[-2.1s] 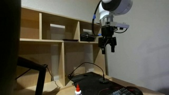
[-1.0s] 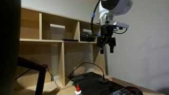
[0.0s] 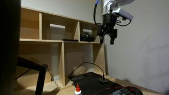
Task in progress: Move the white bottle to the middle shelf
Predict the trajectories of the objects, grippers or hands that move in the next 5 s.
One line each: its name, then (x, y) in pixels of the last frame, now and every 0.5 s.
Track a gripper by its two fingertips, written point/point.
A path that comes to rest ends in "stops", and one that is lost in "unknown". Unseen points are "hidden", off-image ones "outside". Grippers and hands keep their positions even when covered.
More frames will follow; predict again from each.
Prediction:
gripper: (111, 45)/(102, 44) (117, 26)/(108, 22) (108, 54)/(97, 53) (102, 61)/(90, 61) (93, 77)/(80, 78) (92, 79)/(79, 81) (87, 83)/(74, 85) (86, 84)/(74, 85) (83, 89)/(70, 89) (84, 90)/(72, 91) (81, 93)/(74, 93)

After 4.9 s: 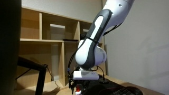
white glue bottle with red cap: (78, 93) (78, 88) (77, 81) (74, 63) (70, 46) (68, 38) (65, 35) (62, 32) (61, 31) (60, 31) (60, 34)
gripper: (81, 92)/(73, 93) (82, 92)/(76, 92) (80, 76)/(75, 75) (83, 65)/(78, 64) (75, 45)/(70, 44) (72, 38)/(67, 36) (68, 34)/(64, 32) (67, 31)/(63, 29) (63, 28)/(60, 26) (62, 29)/(59, 27) (63, 32)/(60, 30)

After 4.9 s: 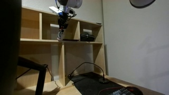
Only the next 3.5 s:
white glue bottle with red cap: (60, 34) (59, 35) (58, 35) (58, 36) (58, 36) (56, 38) (52, 38) (46, 37)
gripper: (63, 32)/(60, 30) (61, 33)/(60, 31) (60, 33)/(59, 31) (59, 35)/(59, 33) (60, 37)/(60, 34) (63, 38)/(63, 35) (67, 38)/(67, 36) (70, 33)/(70, 33)

